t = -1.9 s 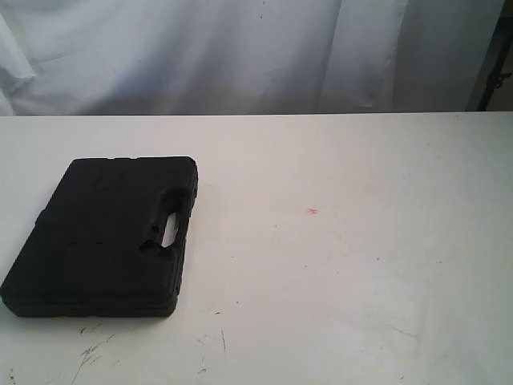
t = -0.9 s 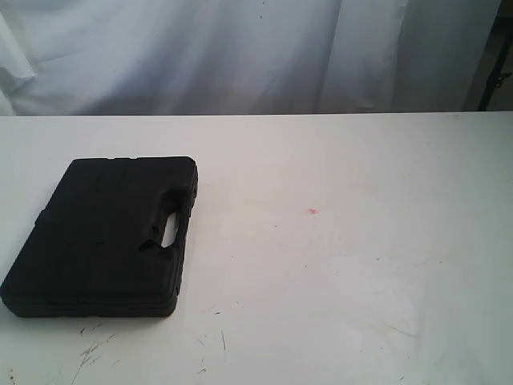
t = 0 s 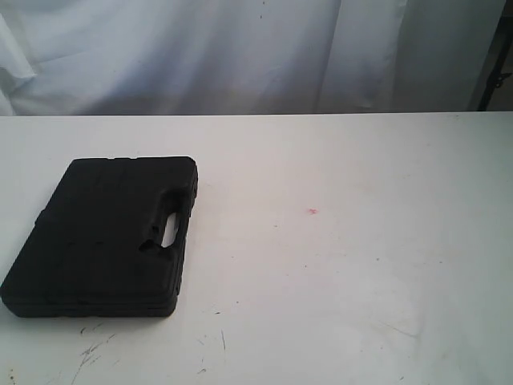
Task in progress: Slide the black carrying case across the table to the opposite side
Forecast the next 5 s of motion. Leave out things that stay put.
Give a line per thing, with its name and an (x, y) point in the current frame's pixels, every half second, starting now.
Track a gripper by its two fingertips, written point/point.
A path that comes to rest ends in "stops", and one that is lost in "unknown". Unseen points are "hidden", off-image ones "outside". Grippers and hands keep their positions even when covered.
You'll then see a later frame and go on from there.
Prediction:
black carrying case: (107, 238) (107, 238) (107, 238) (107, 238) (107, 238) (107, 238) (107, 238) (107, 238) (114, 237) (151, 233) (188, 230)
robot's left gripper: outside outside (102, 129)/(102, 129) (175, 166)/(177, 166) (175, 204)/(198, 202) (177, 223)/(199, 221) (179, 225)/(201, 223) (179, 233)/(201, 231) (186, 234)/(195, 233) (209, 233)/(219, 232) (269, 227)/(278, 226)

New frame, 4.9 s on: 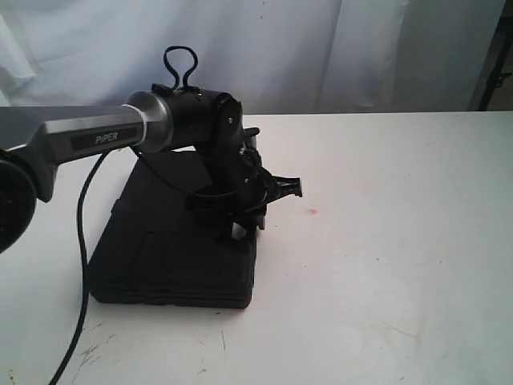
black carrying case: (181, 230) (213, 228) (222, 228) (231, 228) stops
robot's left gripper: (254, 228)/(264, 227) (289, 224)/(298, 223) (298, 225)/(307, 223) (307, 224)/(316, 221) (303, 222)/(333, 214) (302, 195)/(335, 188) (310, 170)/(312, 170) (288, 115)/(288, 115) (238, 126)/(238, 126) (140, 175)/(140, 175) (96, 169)/(96, 169)

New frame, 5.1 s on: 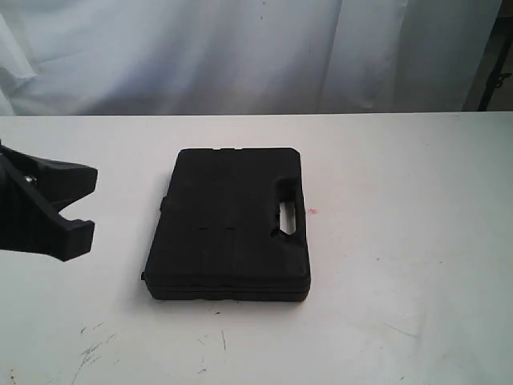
robot's left gripper: (90, 180)/(90, 180) outside outside outside outside stops

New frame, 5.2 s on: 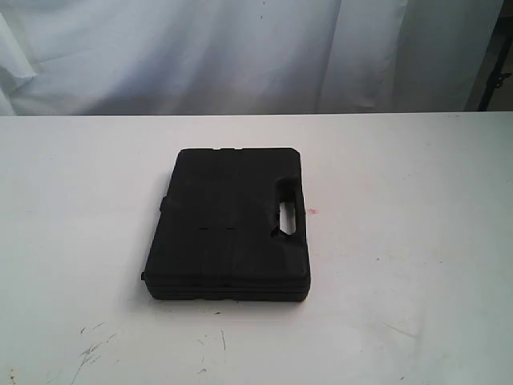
black carrying case: (230, 225) (230, 225) (230, 225) (230, 225) (230, 225) (230, 225) (230, 225) (230, 225) (230, 226) (240, 229) (297, 237)
robot's right gripper: outside outside (477, 242)/(477, 242) (457, 173)/(457, 173) (364, 172)/(364, 172) (316, 192)/(316, 192) (289, 186)/(316, 186) (287, 212)/(311, 211) (289, 216)/(310, 215) (297, 222)/(308, 222) (354, 226)/(365, 225)

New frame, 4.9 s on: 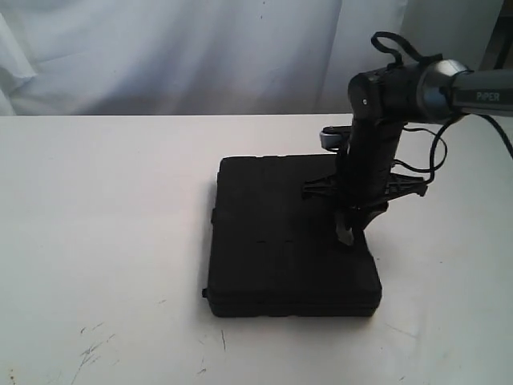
black carrying case: (290, 237) (341, 231) (376, 227) (395, 225) (400, 224) stops
robot's right gripper: (346, 227)/(358, 226) (395, 222)/(407, 221) (431, 219)/(443, 218) (449, 219)/(461, 218) (450, 217)/(462, 217) (444, 215)/(473, 212) (459, 133)/(464, 133) (495, 60)/(495, 60) outside stops

